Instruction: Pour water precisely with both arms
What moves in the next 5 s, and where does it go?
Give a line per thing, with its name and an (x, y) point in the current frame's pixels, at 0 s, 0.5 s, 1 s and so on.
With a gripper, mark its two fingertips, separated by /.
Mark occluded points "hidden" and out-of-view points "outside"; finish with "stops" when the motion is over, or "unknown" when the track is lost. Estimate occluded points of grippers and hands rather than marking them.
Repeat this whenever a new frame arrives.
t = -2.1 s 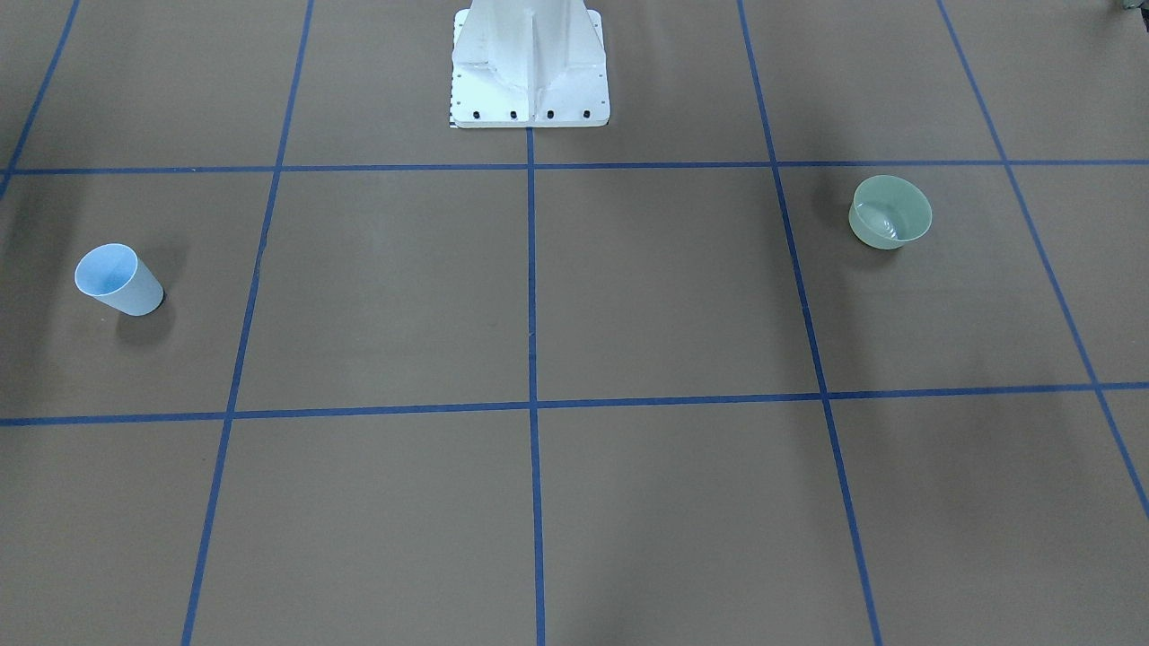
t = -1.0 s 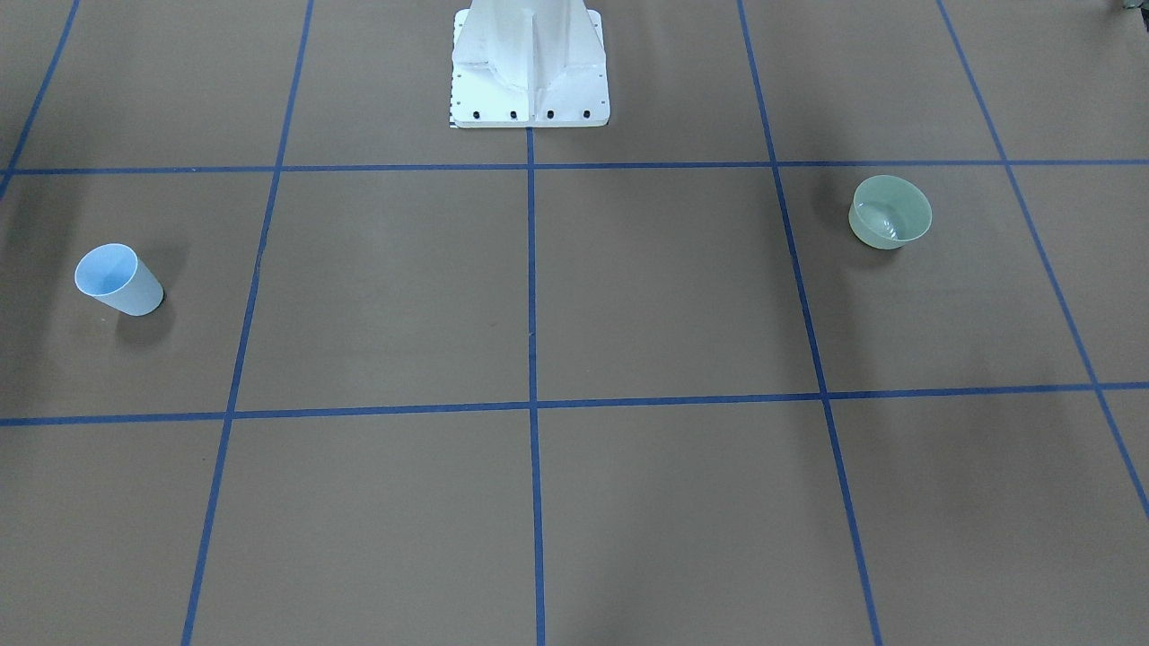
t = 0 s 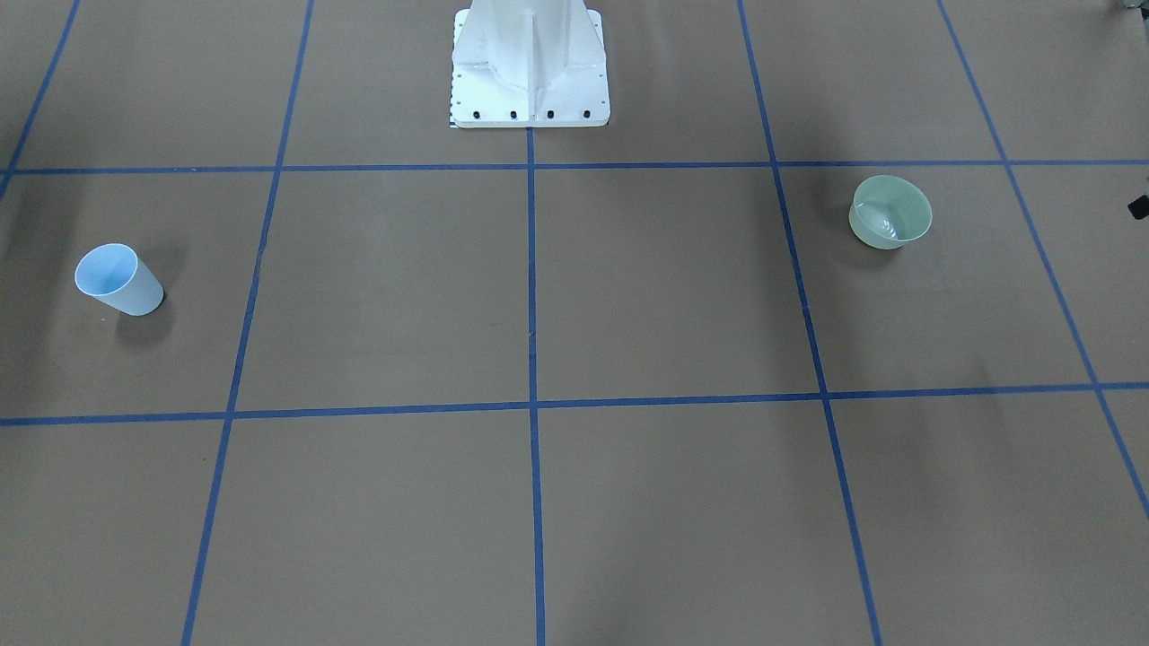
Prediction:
pale green bowl: (890, 212) (890, 212) (890, 212) (890, 212) (890, 214) (890, 216) (884, 209) (841, 209) (735, 250) (615, 303) (527, 344)
robot's left gripper: outside/(1132, 215) (1052, 210)/(1003, 208) (992, 203)/(943, 197) (955, 208)/(906, 200) (939, 217)/(890, 211) (924, 224)/(902, 222) (910, 216)/(908, 215) (880, 206)/(878, 206) (756, 240)/(754, 241) (591, 300)/(589, 301) (564, 331)/(562, 332)

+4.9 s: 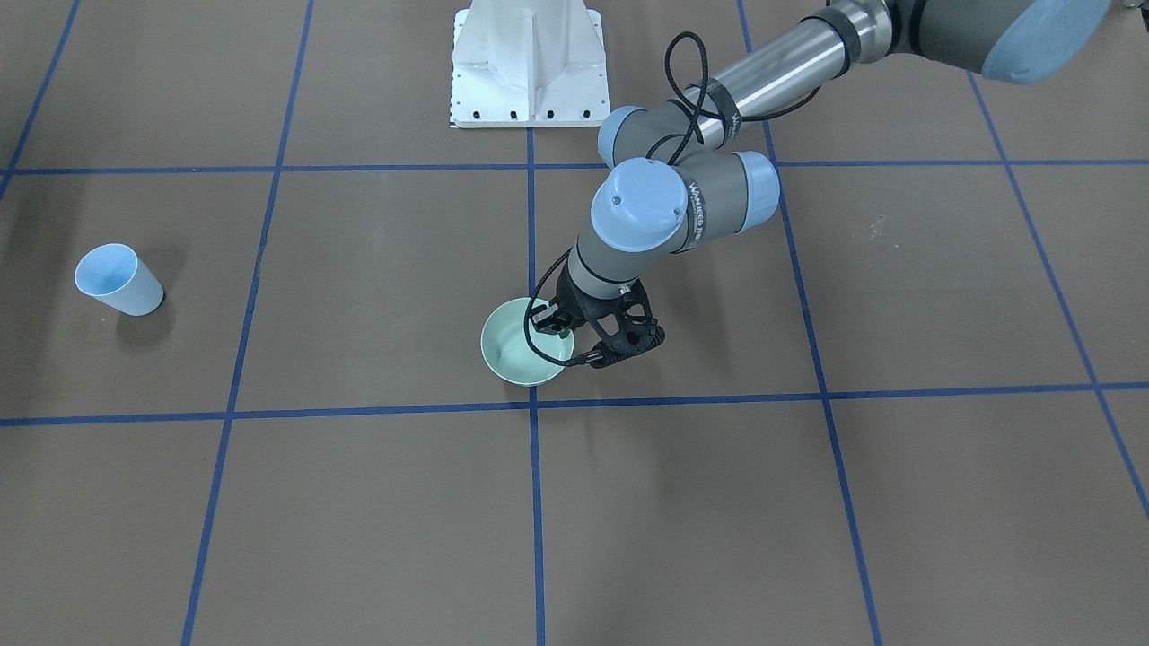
robot's left gripper: (564, 330)/(562, 330) (571, 327)/(551, 334) (586, 314)/(527, 330) (608, 311)/(549, 328) (645, 300)/(589, 316) (672, 294)/(617, 309) (680, 292)/(626, 308) (683, 293)/(630, 309) (691, 295)/(638, 310) stops
robot's right gripper: outside outside outside outside outside (116, 201)/(56, 182) (158, 218)/(98, 202) (155, 242)/(92, 228) (167, 253)/(102, 241) (165, 259)/(99, 247) (161, 268)/(94, 257)

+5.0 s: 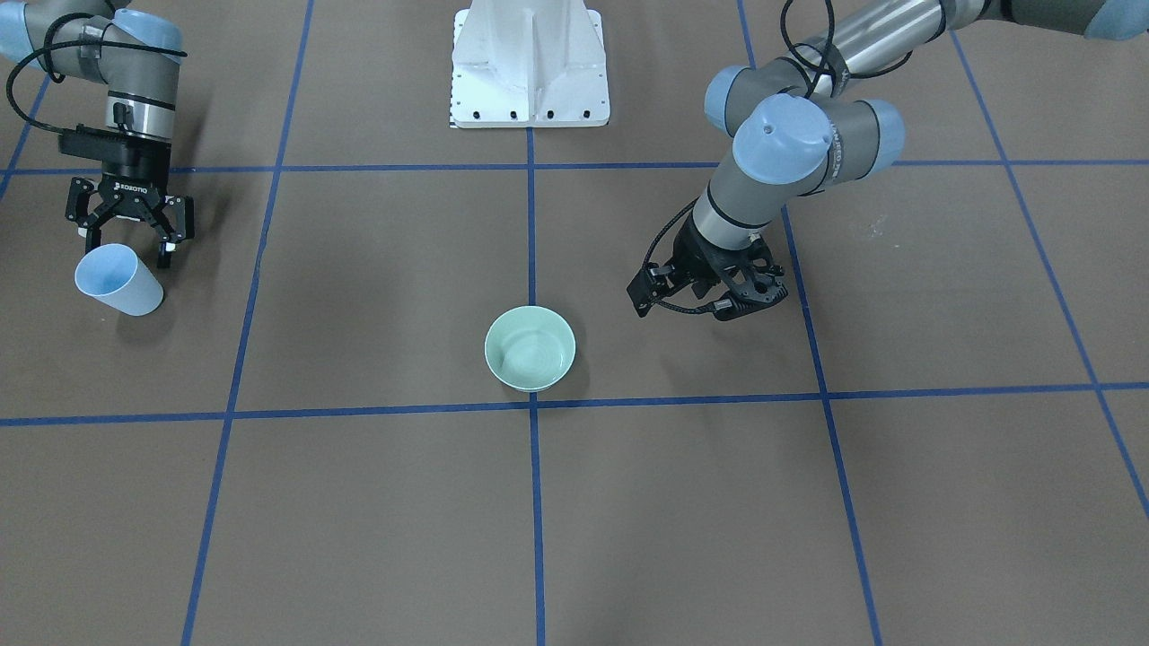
light blue cup: (118, 280) (118, 280) (118, 280) (118, 280) (118, 281) (118, 282) (117, 284) (114, 289) (107, 301) (179, 308) (294, 313)
robot's left gripper: (694, 295)/(641, 310) (695, 295)/(642, 311) (696, 295)/(643, 311) (696, 295)/(643, 311) (695, 295)/(643, 311) (695, 295)/(642, 310) (695, 295)/(642, 310) (694, 295)/(641, 310) (692, 293)/(639, 307) (705, 296)/(649, 307) (801, 316)/(741, 320)
robot's right gripper: (161, 269)/(95, 258) (171, 275)/(105, 265) (162, 279)/(95, 269) (159, 285)/(90, 275) (151, 290)/(83, 279) (150, 294)/(81, 283) (145, 297)/(76, 285) (148, 308)/(88, 297) (139, 320)/(85, 314) (177, 332)/(119, 335) (317, 328)/(257, 345)

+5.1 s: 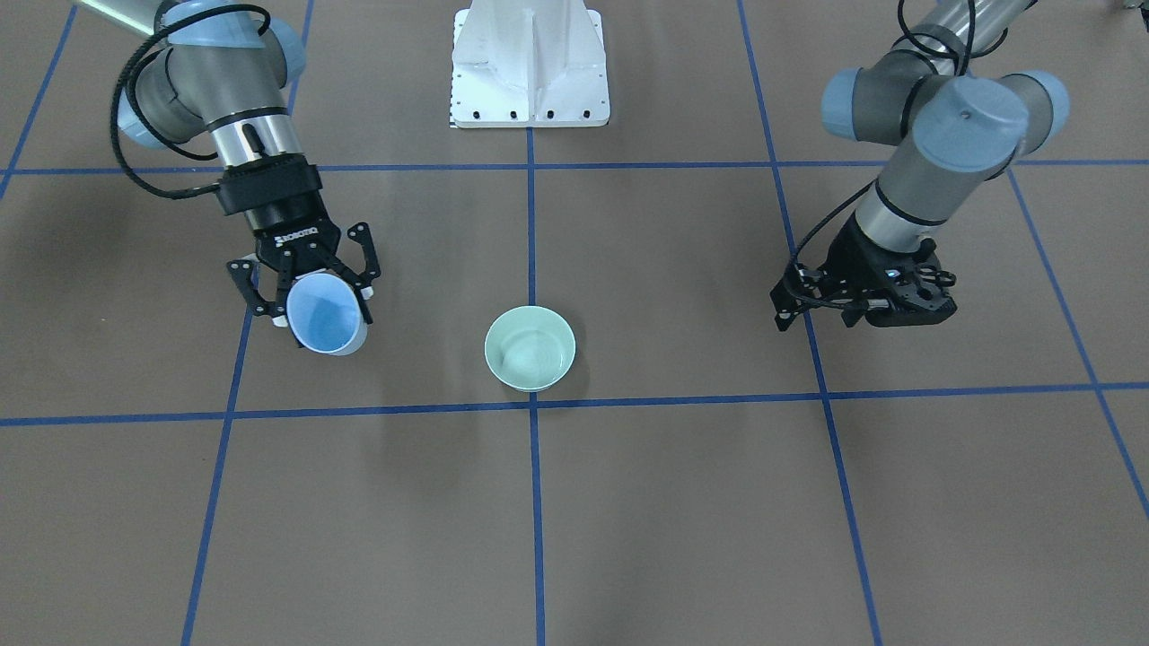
light blue cup: (328, 314) (377, 312) (426, 311) (475, 309) (474, 303) (471, 298) (465, 296) (465, 296) (469, 295) (446, 291) (408, 286)
robot's left gripper: (839, 322)/(778, 325) (923, 328)/(860, 327) (954, 328)/(889, 327) (977, 327)/(912, 325) stops
robot's right gripper: (365, 323)/(307, 343) (443, 316)/(391, 338) (470, 320)/(427, 343) (487, 304)/(450, 327) (482, 300)/(451, 320) (479, 296)/(455, 312) (469, 292)/(450, 306) (467, 295)/(453, 307) (470, 296)/(457, 306) (491, 300)/(473, 309) (494, 300)/(457, 311)

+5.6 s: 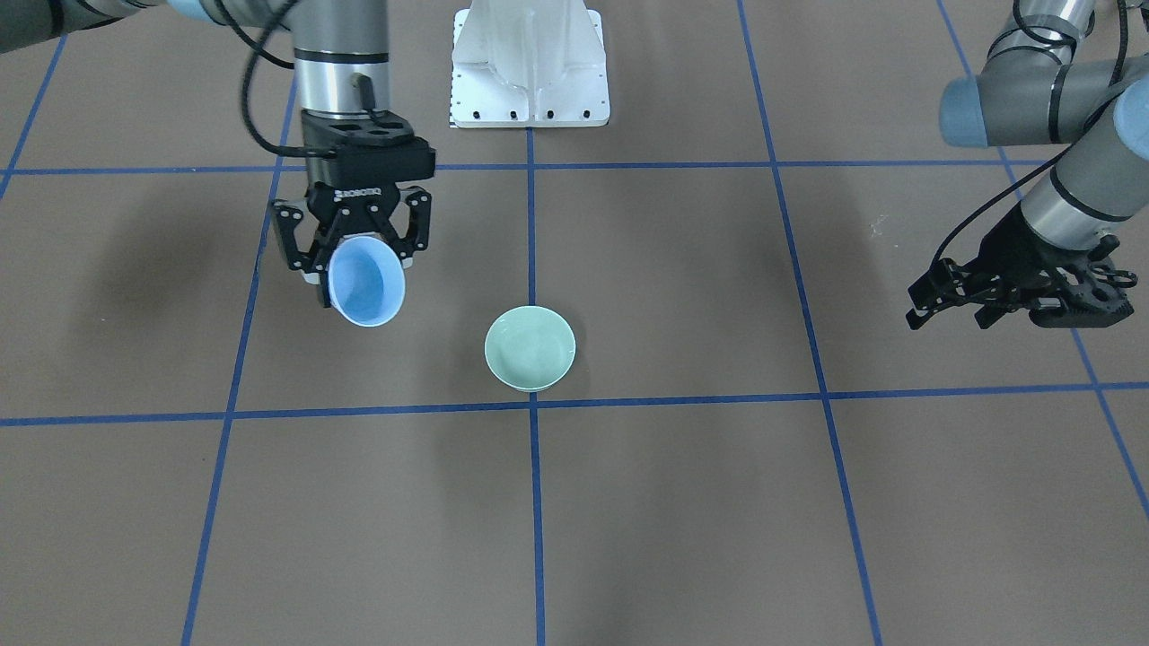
light blue cup: (364, 280) (254, 291) (143, 302) (52, 314) (35, 332) (17, 350) (10, 358) stops
robot's right gripper: (393, 288)/(330, 300) (279, 264)/(208, 267) (152, 294)/(83, 283) (88, 340)/(25, 328) (54, 369)/outside (39, 377)/outside (34, 377)/outside (31, 380)/outside (30, 379)/outside (34, 369)/outside (20, 342)/outside

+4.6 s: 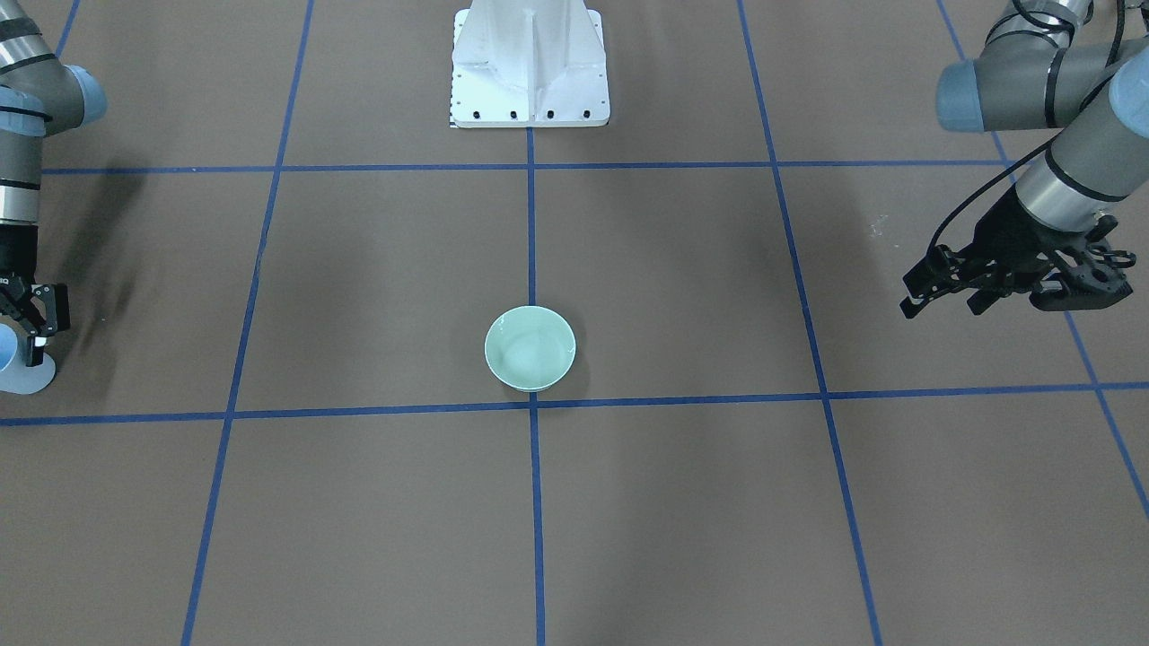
pale green bowl: (530, 348) (530, 348) (530, 348) (530, 348) (530, 348) (530, 348) (530, 348) (553, 339) (580, 329) (696, 293) (819, 254)
robot's left gripper: (968, 311)/(906, 313) (967, 311)/(905, 313) (906, 313)/(846, 317) (748, 329)/(688, 337) (640, 330)/(579, 339) (600, 328)/(541, 337) (587, 339)/(545, 346) (566, 345)/(565, 345) (608, 328)/(606, 329) (779, 286)/(778, 286) (893, 244)/(892, 244)
robot's right gripper: (31, 365)/outside (20, 340)/outside outside outside outside outside outside outside outside outside outside

